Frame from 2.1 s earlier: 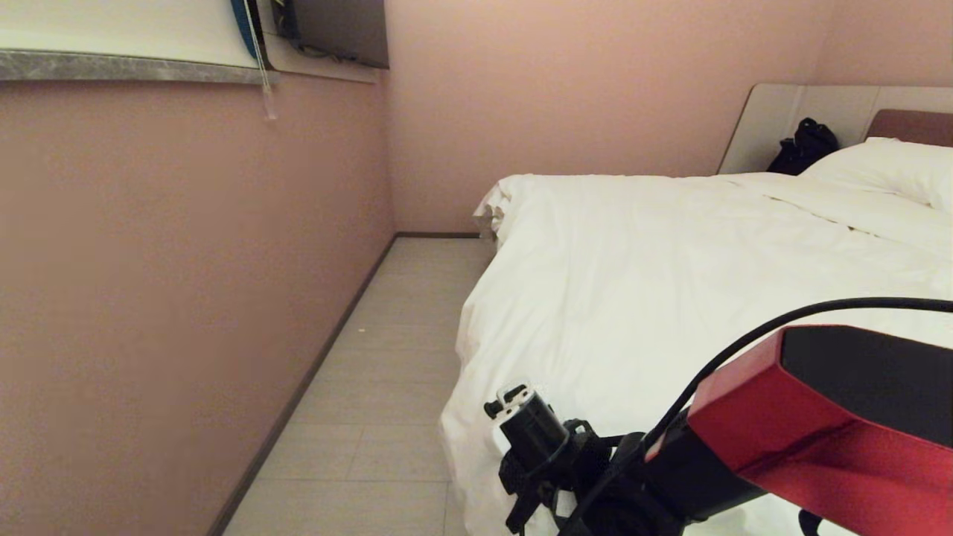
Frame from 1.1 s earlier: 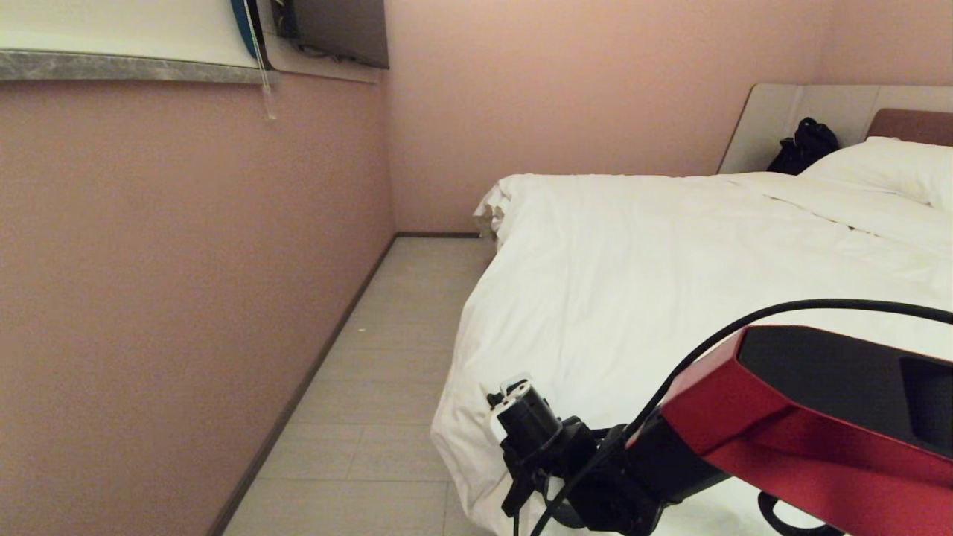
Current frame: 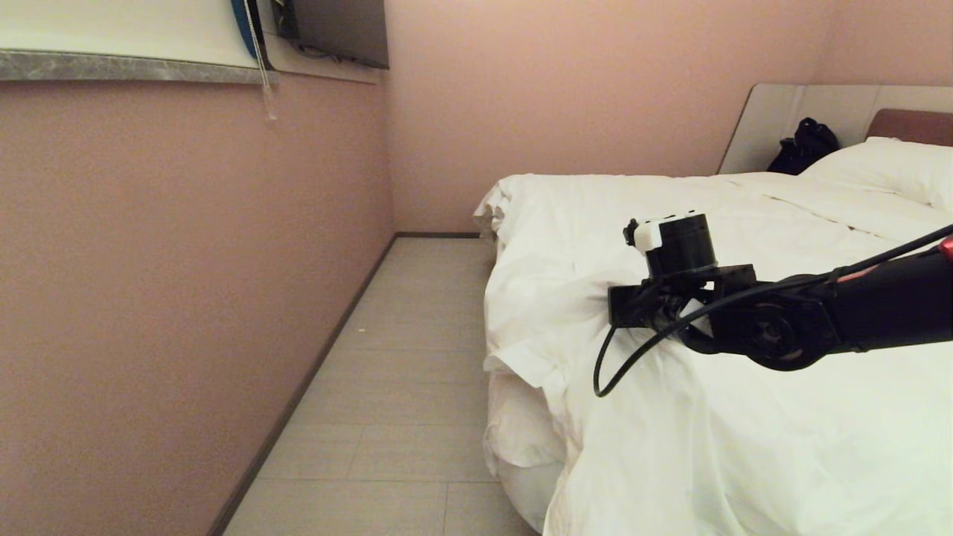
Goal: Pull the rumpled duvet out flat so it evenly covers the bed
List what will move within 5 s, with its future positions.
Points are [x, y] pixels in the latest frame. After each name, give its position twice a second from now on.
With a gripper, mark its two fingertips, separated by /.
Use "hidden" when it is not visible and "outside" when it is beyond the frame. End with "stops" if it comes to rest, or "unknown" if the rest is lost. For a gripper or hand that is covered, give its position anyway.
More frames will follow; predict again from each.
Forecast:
white duvet: [722, 351] [720, 352] [714, 355] [712, 356] [723, 345] [734, 331] [736, 333] [736, 336] [734, 341] stops
robot's right gripper: [629, 293]/[630, 293] [620, 301]/[621, 301] [552, 350]/[553, 350] [560, 339]/[561, 339] [664, 259]/[665, 259] [705, 238]/[706, 238] [684, 276]/[691, 276] [665, 274]/[705, 280] [676, 234]/[734, 246] [669, 262]/[734, 270] [748, 498]/[792, 482]

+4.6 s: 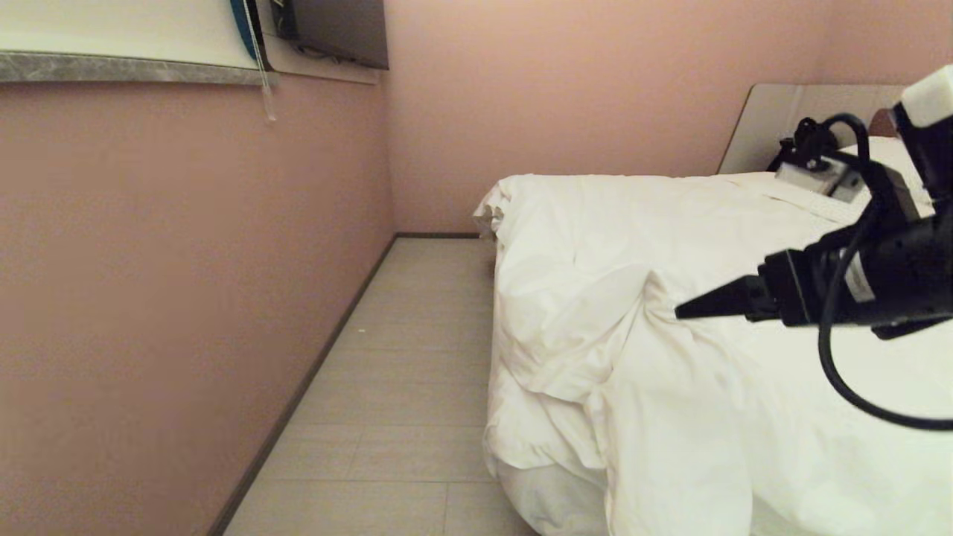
robot's right gripper: [672, 304]/[738, 305] [760, 528]/[797, 513] outside outside outside outside/[677, 527] outside/[679, 526] outside/[685, 523] [623, 531]/[664, 524] [646, 528]/[646, 528] [601, 530]/[633, 522]

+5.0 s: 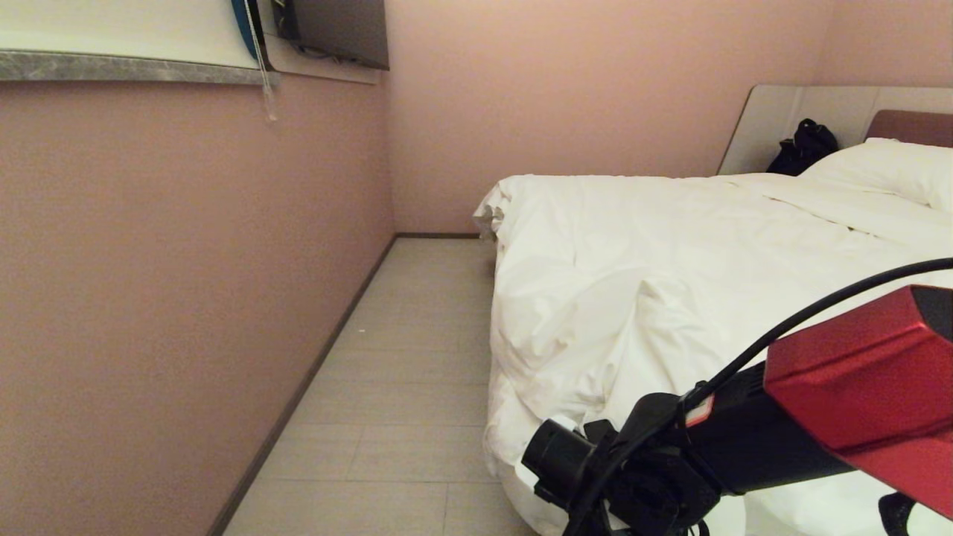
robot's right gripper: [601, 530]/[633, 522] outside/[662, 527] outside/[652, 530] outside/[650, 526] outside/[661, 517] outside/[675, 520] outside/[678, 518] [598, 523]/[667, 506] [591, 515]/[657, 499] [591, 512]/[656, 497] [581, 502]/[645, 487]

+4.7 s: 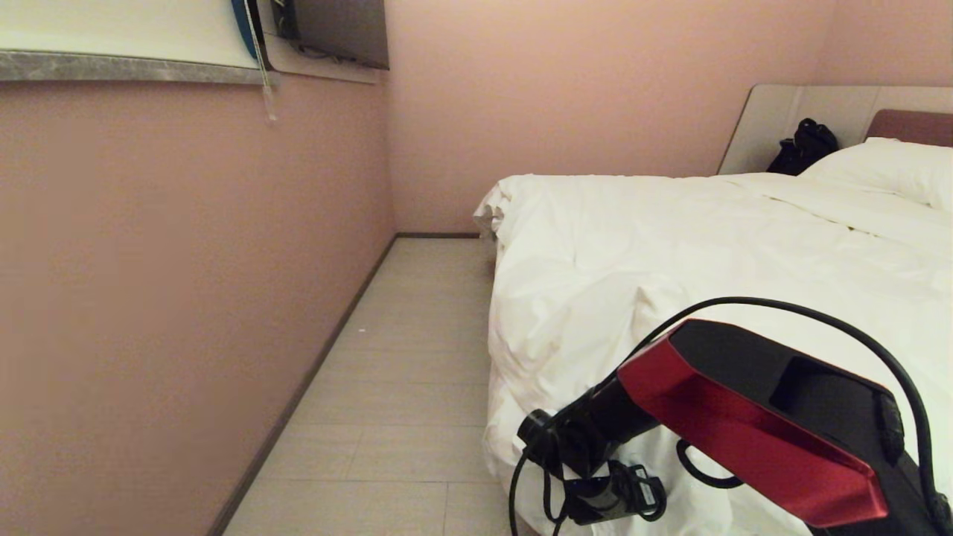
white duvet: [728, 348] [728, 348] [727, 349] [725, 351] [721, 353] [716, 356] [710, 359] [704, 361] stops
robot's right gripper: [583, 506]/[648, 490] [588, 498]/[640, 487] [613, 490]/[614, 490] [609, 486]/[610, 485] [545, 481]/[546, 480] [487, 508]/[488, 507] outside outside outside outside outside

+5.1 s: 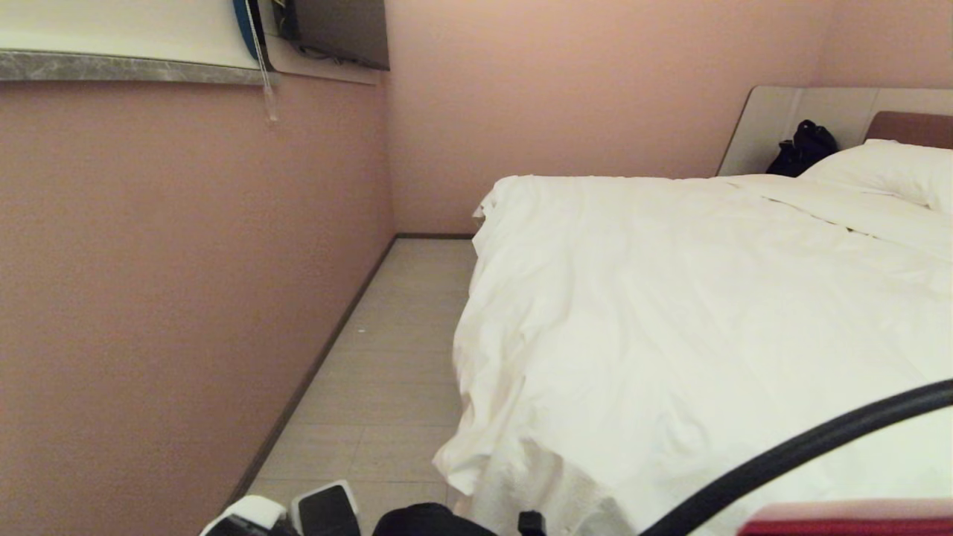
robot's right gripper: outside [401, 457]/[476, 449] [542, 341]/[543, 342] [609, 286]/[609, 286] [573, 329]/[573, 329] [516, 392]/[516, 392] [506, 417]/[506, 417] [503, 406]/[503, 406] [608, 302]/[608, 302] [873, 252]/[874, 252] outside

